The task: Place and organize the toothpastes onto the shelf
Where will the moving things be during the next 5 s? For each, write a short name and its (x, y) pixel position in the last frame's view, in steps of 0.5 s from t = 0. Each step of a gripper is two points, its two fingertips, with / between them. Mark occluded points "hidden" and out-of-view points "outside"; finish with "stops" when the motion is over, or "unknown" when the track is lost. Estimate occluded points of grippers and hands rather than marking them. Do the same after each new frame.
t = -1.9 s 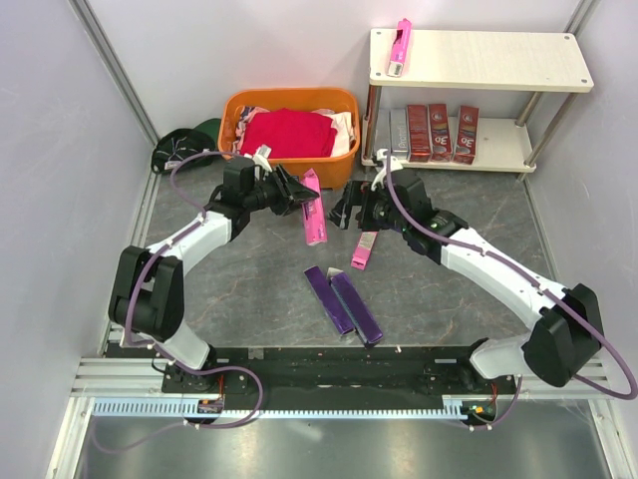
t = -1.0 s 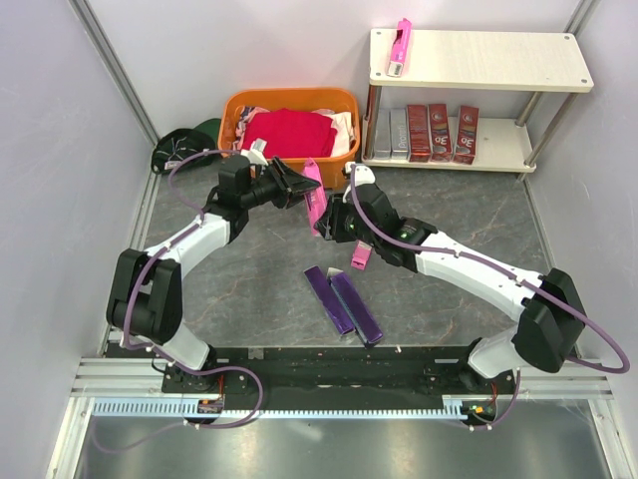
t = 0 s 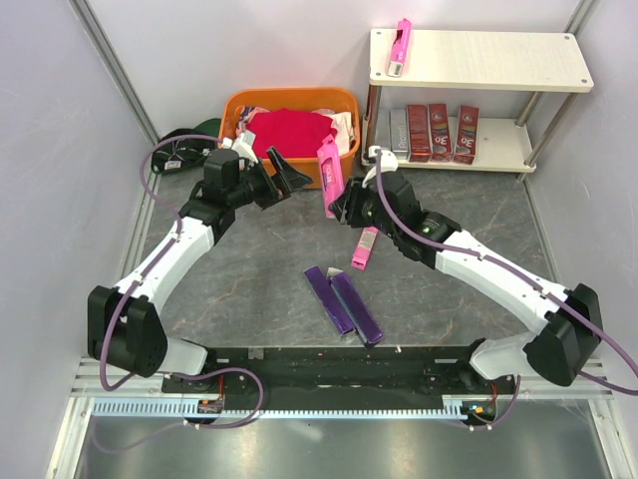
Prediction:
pink toothpaste box: (331, 177) (364, 126) (401, 70) (426, 33) (427, 36) (416, 48) stops
robot's left gripper: (290, 192)/(310, 180) (268, 193)/(295, 182) (270, 198)/(297, 188) (273, 199)/(299, 190) (275, 202)/(301, 192) (276, 202)/(302, 192) (276, 202)/(302, 192) (295, 207)/(322, 202) (345, 222)/(372, 226) (355, 226)/(383, 230) (363, 224)/(385, 229)
robot's right gripper: (332, 205)/(343, 205) (350, 163)/(362, 163) (393, 92)/(406, 95) (414, 56)/(426, 60) (417, 61)/(428, 66) (408, 58)/(428, 67) (412, 51)/(436, 65) (418, 72)/(443, 85) (416, 137)/(441, 148) (402, 186)/(427, 196) (401, 186)/(427, 196)

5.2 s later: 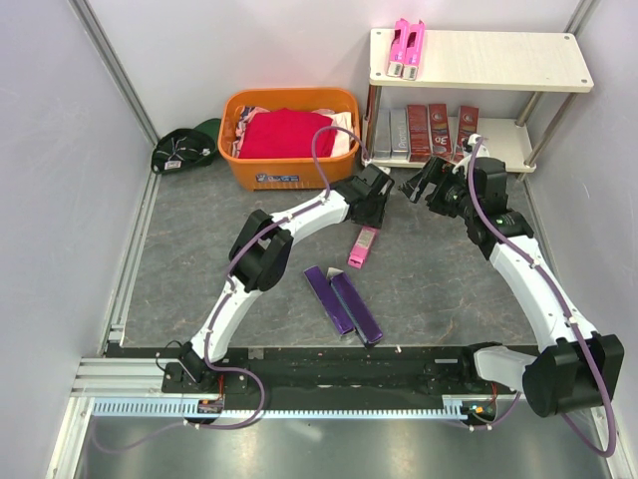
pink toothpaste box: (366, 237) (356, 225) (342, 210) (338, 210) (338, 206) (341, 203) (350, 185) (380, 115) (422, 47) (446, 31) (443, 44)
robot's left gripper: (369, 225)/(380, 227) (367, 206)/(378, 208) (331, 202)/(339, 197) (339, 190)/(347, 186) (337, 190)/(347, 184) (318, 184)/(339, 173) (297, 176)/(322, 166) (297, 181)/(323, 172) (303, 190)/(328, 182) stops
robot's right gripper: (400, 187)/(426, 197) (399, 187)/(424, 197) (356, 203)/(382, 208) (330, 220)/(352, 222) (333, 216)/(340, 216) (335, 216)/(343, 216) (344, 199)/(352, 199) (365, 136)/(373, 136) (423, 52)/(432, 54) (439, 49)/(447, 51) (432, 51)/(443, 55)

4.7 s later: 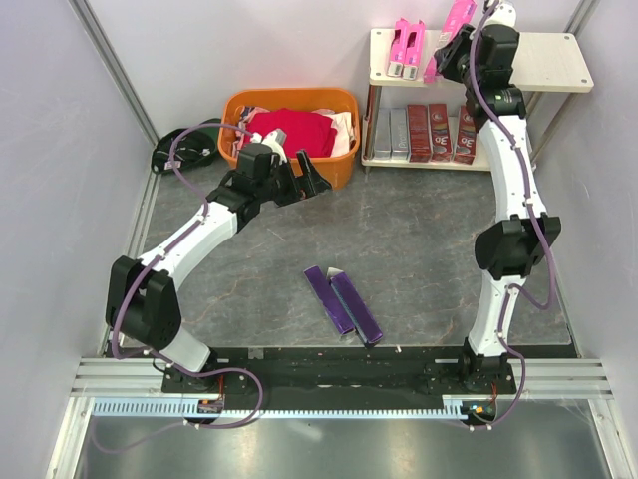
pink toothpaste box: (449, 39) (439, 49) (434, 54) stops
robot's left gripper: (305, 194)/(330, 186) (305, 195)/(330, 186) (306, 195)/(330, 186) (306, 195)/(331, 187) (306, 196)/(331, 187) (306, 198)/(330, 189) (302, 207)/(327, 199) (297, 228)/(322, 221) (317, 250)/(343, 247) (326, 277)/(353, 277) (332, 283)/(361, 285)
robot's right gripper: (438, 53)/(445, 55) (428, 46)/(451, 54) (447, 36)/(470, 50) (438, 30)/(456, 45) (422, 31)/(441, 44) (419, 31)/(438, 44) (436, 44)/(460, 61) (429, 97)/(460, 108) (399, 200)/(430, 205) (397, 207)/(427, 212) (395, 212)/(425, 217)

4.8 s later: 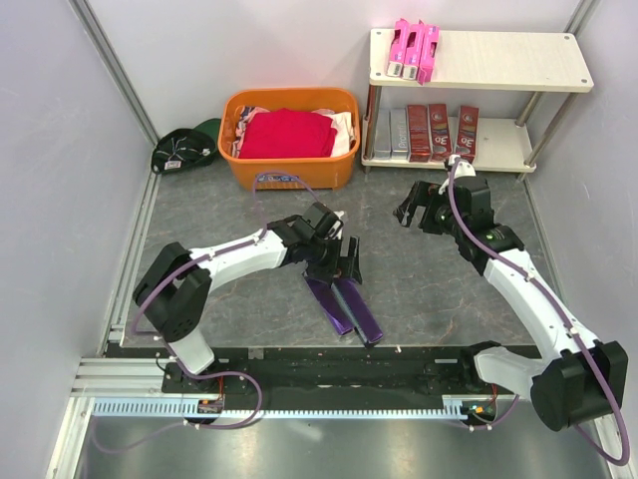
purple and silver toothpaste box: (355, 307) (358, 307) (362, 307) (359, 288) (347, 249) (335, 221) (331, 206) (333, 205) (333, 202) (332, 181) (343, 129)
robot's left gripper: (332, 281)/(360, 282) (336, 289)/(364, 291) (350, 288)/(370, 290) (355, 271)/(367, 269) (332, 227)/(338, 222) (319, 206)/(322, 200) (315, 193)/(317, 188) (315, 190)/(316, 184) (315, 197)/(318, 184) (308, 202)/(318, 191) (294, 203)/(309, 195)
robot's right gripper: (395, 211)/(425, 216) (394, 213)/(424, 218) (392, 219)/(422, 224) (390, 222)/(419, 227) (378, 222)/(402, 228) (366, 232)/(376, 247) (367, 226)/(367, 242) (360, 231)/(359, 237) (359, 231)/(359, 237) (359, 212)/(360, 217) (363, 164)/(366, 168)

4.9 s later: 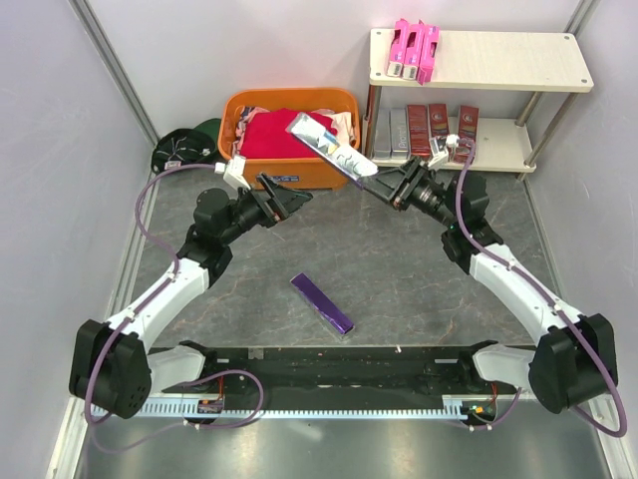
purple and silver toothpaste box: (333, 151) (384, 55) (449, 42) (457, 50) (449, 48) (443, 50) stops
robot's left gripper: (295, 202)/(310, 194) (293, 208)/(310, 200) (293, 211)/(310, 202) (293, 215)/(310, 206) (293, 216)/(310, 207) (293, 218)/(309, 209) (292, 225)/(310, 215) (286, 258)/(308, 246) (295, 290)/(320, 281) (302, 293)/(329, 285) (317, 289)/(327, 286)
robot's right gripper: (361, 179)/(364, 183) (403, 94)/(408, 99) (456, 65)/(460, 76) (452, 78)/(454, 90) (445, 70)/(447, 82) (437, 56)/(440, 86) (448, 76)/(453, 107) (453, 112)/(465, 136) (437, 158)/(453, 180) (435, 161)/(452, 182) (431, 165)/(448, 186)

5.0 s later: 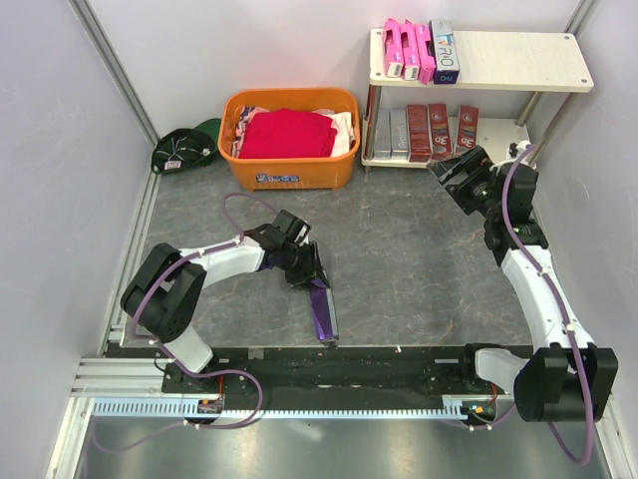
purple and silver toothpaste box: (322, 304) (330, 263) (313, 220) (298, 197) (296, 193) (295, 188) (302, 182) (329, 154) (395, 98) (459, 54) (478, 42)
robot's left gripper: (318, 289)/(328, 286) (322, 248)/(330, 244) (297, 202)/(300, 195) (282, 184)/(283, 177) (281, 180)/(282, 174) (281, 181)/(282, 169) (278, 183)/(282, 169) (275, 183)/(282, 170) (275, 186)/(283, 173) (276, 189)/(285, 175) (279, 190)/(288, 175)
robot's right gripper: (431, 165)/(448, 186) (422, 170)/(439, 189) (358, 192)/(370, 208) (333, 207)/(338, 226) (322, 205)/(320, 219) (322, 206)/(320, 214) (325, 203)/(323, 210) (351, 177)/(351, 183) (413, 122)/(415, 129) (484, 68)/(485, 78) (486, 64)/(488, 75)

